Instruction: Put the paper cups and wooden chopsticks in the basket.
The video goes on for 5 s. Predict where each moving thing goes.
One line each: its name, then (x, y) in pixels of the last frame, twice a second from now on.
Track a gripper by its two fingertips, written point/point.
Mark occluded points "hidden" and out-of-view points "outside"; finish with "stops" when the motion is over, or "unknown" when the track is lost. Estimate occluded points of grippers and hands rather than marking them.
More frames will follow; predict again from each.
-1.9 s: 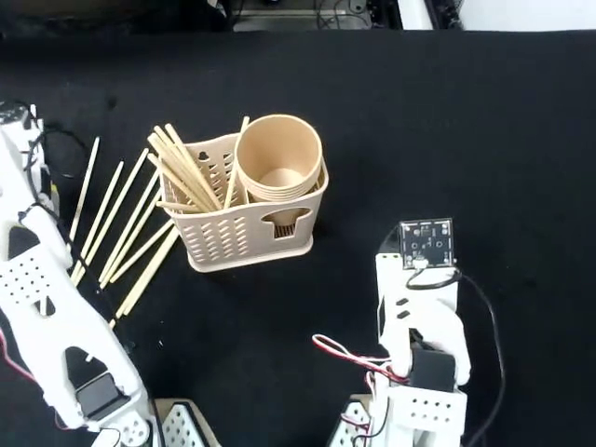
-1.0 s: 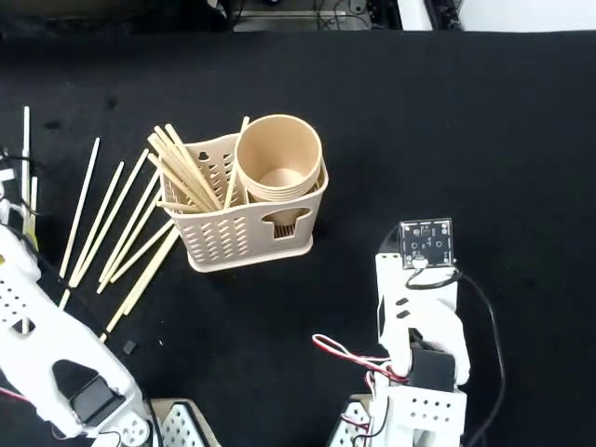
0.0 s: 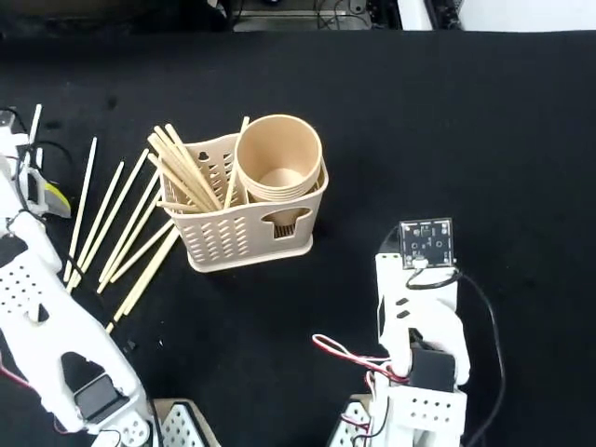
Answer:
wooden chopstick: (34, 253) (38, 252) (34, 240) (14, 224) hidden (61, 155) (88, 162) (132, 136) (165, 155) (184, 175) (185, 176)
left gripper: (21, 212)/(70, 210) (34, 199)/(59, 196) (29, 180)/(40, 178) (10, 153)/(19, 152) (0, 102)/(3, 96) (0, 79)/(6, 71) (32, 106)/(49, 99) (88, 88)/(105, 82) (118, 109)/(152, 103) (114, 149)/(162, 143) (73, 196)/(121, 195)

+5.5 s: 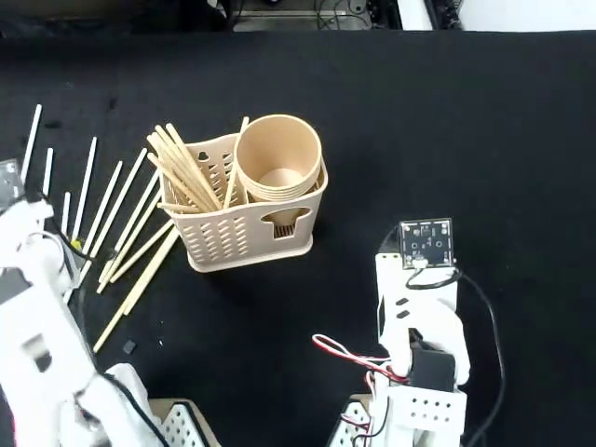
wooden chopstick: (81, 209) (81, 209) (77, 209) (71, 210) (68, 213) (67, 213) (67, 213) (66, 213) (55, 214) (48, 214) (48, 214)
left gripper: (33, 244)/(80, 246) (39, 221)/(87, 221) (51, 196)/(86, 193) (61, 184)/(81, 181) (60, 177)/(73, 174) (49, 173)/(69, 171) (45, 197)/(82, 196) (63, 184)/(77, 182) (40, 149)/(52, 146) (32, 135)/(46, 131) (37, 159)/(51, 156)

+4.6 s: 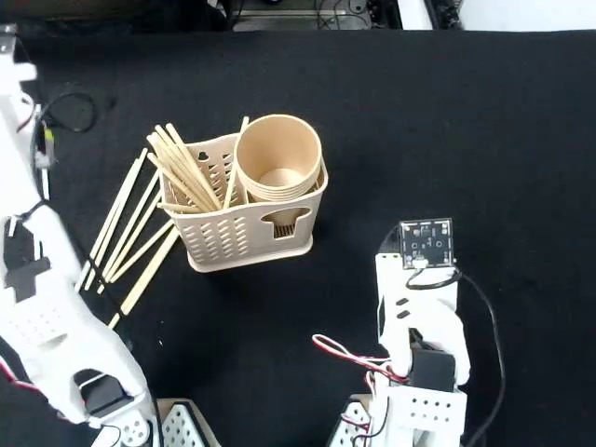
wooden chopstick: (39, 217) (40, 217) (41, 217) hidden (11, 197) (31, 170) (41, 177) (48, 135) (81, 112) (117, 104) (164, 156)
wooden chopstick: hidden hidden (48, 268) hidden (21, 247) (45, 204) (57, 205) (88, 185) (126, 165) (160, 153) (176, 175)
wooden chopstick: (48, 214) (48, 214) (48, 214) hidden hidden (90, 206) (124, 215) (123, 218) (123, 218) (123, 218) hidden
left gripper: (34, 137)/(49, 133) (37, 164)/(52, 161) (41, 192)/(54, 189) (36, 170)/(48, 168) (3, 107)/(13, 103) (9, 77)/(22, 72) (14, 104)/(30, 97) (24, 113)/(44, 106) (64, 100)/(84, 94) (101, 93)/(124, 88) (126, 113)/(164, 108)

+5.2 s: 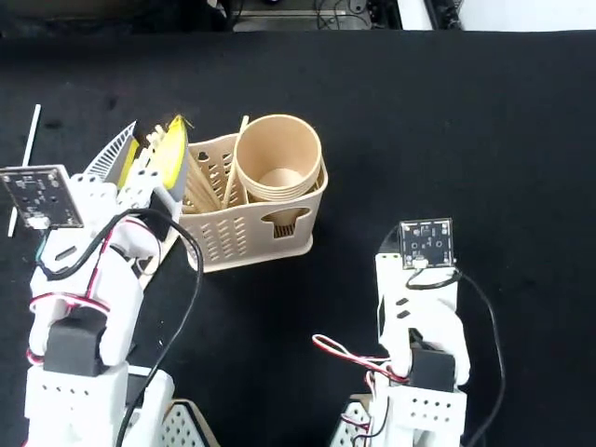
wooden chopstick: hidden (119, 220) (119, 220) (114, 220) (108, 220) hidden (59, 169) (58, 150) (99, 152) (180, 199) (190, 215)
left gripper: (136, 121)/(180, 115) (68, 142)/(113, 132) (61, 179)/(108, 177) (111, 183)/(139, 180) (116, 175)/(131, 173) (106, 156)/(117, 154) (61, 125)/(74, 121) (35, 120)/(52, 113) (57, 123)/(82, 115) (105, 130)/(149, 120) (36, 153)/(86, 136)

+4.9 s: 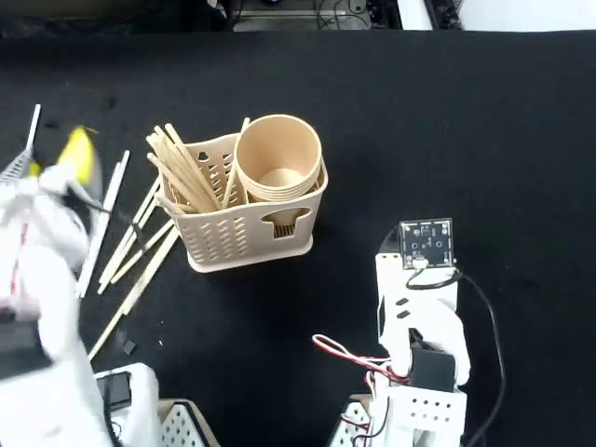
wooden chopstick: (95, 237) (95, 237) (95, 237) (90, 237) (84, 236) (79, 235) (78, 235) (74, 235) (71, 235) stops
wooden chopstick: (104, 223) (104, 223) (104, 223) (103, 221) (101, 220) (100, 219) (95, 219) (82, 219) stops
left gripper: (30, 147)/(81, 128) (62, 177)/(107, 172) (99, 181)/(121, 178) (94, 174)/(117, 171) (78, 165)/(109, 163) (60, 166)/(98, 165) (79, 185)/(110, 184) (89, 173)/(101, 171) (85, 174)/(98, 172) (87, 170)/(98, 168) (83, 168)/(95, 166)

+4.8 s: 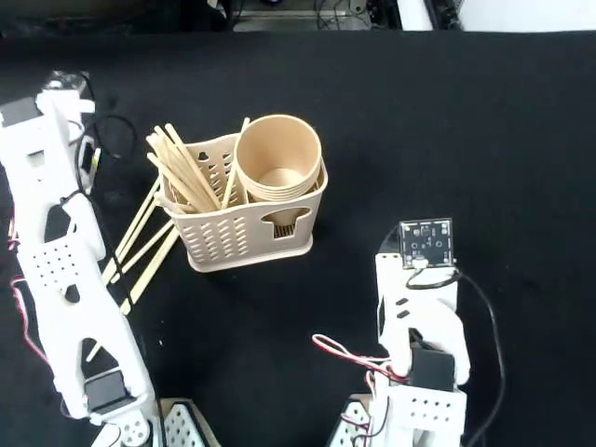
wooden chopstick: (69, 235) hidden hidden hidden (60, 235) (57, 235) (54, 233) (54, 222) (71, 192) (87, 162) (101, 138)
left gripper: (84, 165)/(95, 163) (83, 172)/(94, 170) (82, 177)/(94, 175) (85, 173)/(97, 171) (71, 142)/(82, 141) (68, 160)/(81, 158) (64, 172)/(78, 170) (56, 163)/(68, 161) (53, 143)/(69, 142) (49, 124)/(71, 123) (47, 108)/(72, 108)

